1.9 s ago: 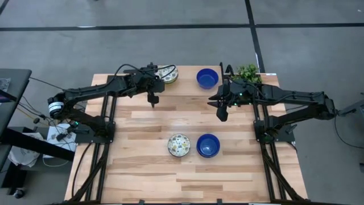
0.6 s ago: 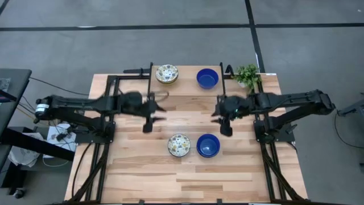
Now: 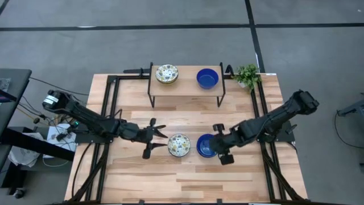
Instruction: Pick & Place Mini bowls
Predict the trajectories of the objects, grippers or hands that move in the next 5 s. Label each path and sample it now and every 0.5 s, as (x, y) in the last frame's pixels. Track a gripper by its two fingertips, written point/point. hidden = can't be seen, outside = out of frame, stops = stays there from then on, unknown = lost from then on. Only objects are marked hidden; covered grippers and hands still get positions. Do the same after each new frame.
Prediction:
blue mini bowl: (208, 145) (208, 145) (209, 144) (208, 132) (206, 112) (207, 96) (207, 80) stops
robot's left gripper: (168, 138)/(167, 145) (168, 141)/(167, 147) (168, 141)/(167, 147) (167, 142)/(166, 149) (167, 142)/(166, 149) (167, 142)/(166, 149) (167, 142)/(166, 149) (167, 142)/(166, 149) (167, 142)/(166, 149) (167, 144)/(165, 150) (167, 146)/(166, 152)
robot's right gripper: (214, 150)/(213, 145) (215, 156)/(214, 151) (214, 154)/(214, 154) (212, 147)/(212, 146) (207, 116)/(207, 116) (208, 88)/(208, 88) (207, 84)/(207, 84) (207, 85)/(207, 84) (208, 85)/(209, 83) (211, 91)/(211, 88) (217, 120)/(217, 117)

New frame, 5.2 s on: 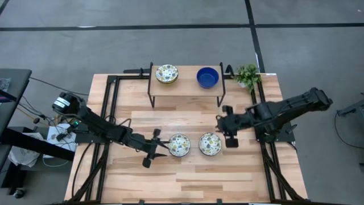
robot's left gripper: (169, 149)/(167, 155) (173, 155)/(171, 160) (175, 150)/(172, 156) (174, 150)/(172, 155) (173, 151)/(171, 154) (171, 152)/(171, 153) (172, 152)/(172, 152) stops
robot's right gripper: (216, 131)/(216, 128) (217, 141)/(217, 138) (217, 144)/(216, 141) stops

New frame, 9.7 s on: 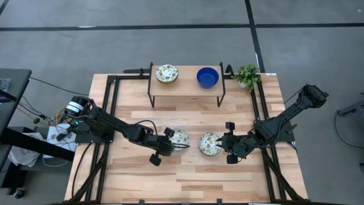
floral patterned mini bowl: (178, 140) (178, 140) (178, 140) (178, 140) (178, 139) (178, 139) (179, 138) (178, 137) (178, 137) (178, 133) (179, 127)
robot's left gripper: (173, 149)/(173, 150) (173, 149)/(172, 150) (173, 149)/(172, 151) (173, 148)/(172, 151) (173, 149)/(172, 151) (173, 149)/(172, 151) (173, 147)/(173, 148) (173, 146)/(173, 146) (173, 146)/(173, 146) (174, 143)/(174, 143) (174, 141)/(174, 141)

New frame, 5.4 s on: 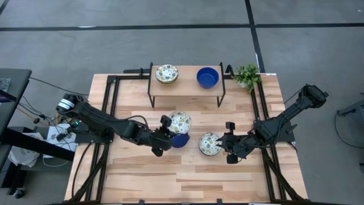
floral patterned mini bowl: (179, 123) (169, 97) (166, 76) (165, 72) stops
robot's left gripper: (176, 133)/(176, 134) (167, 109)/(167, 109) (164, 87)/(164, 87) (164, 75)/(164, 75) (166, 79)/(166, 79) (165, 80)/(165, 81) (165, 78)/(166, 82) (165, 78)/(166, 82) (164, 76)/(165, 81) (163, 93)/(164, 99) (165, 125)/(165, 130)
robot's right gripper: (216, 145)/(216, 141) (216, 144)/(216, 141) (214, 138)/(214, 135) (212, 132)/(213, 129) (213, 132)/(213, 128) (213, 132)/(213, 129) (213, 132)/(213, 129) (213, 132)/(213, 129) (213, 132)/(213, 129) (210, 133)/(210, 130) (202, 134)/(202, 130)

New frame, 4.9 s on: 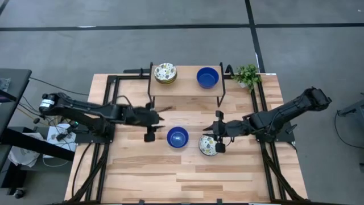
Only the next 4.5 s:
robot's left gripper: (164, 120)/(164, 126) (160, 140)/(160, 146) stops
robot's right gripper: (203, 134)/(203, 131) (196, 136)/(196, 133) (185, 141)/(184, 138) (183, 142)/(182, 139) (183, 142)/(182, 139) (181, 142)/(180, 139) (182, 144)/(181, 140) (184, 148)/(183, 145) stops

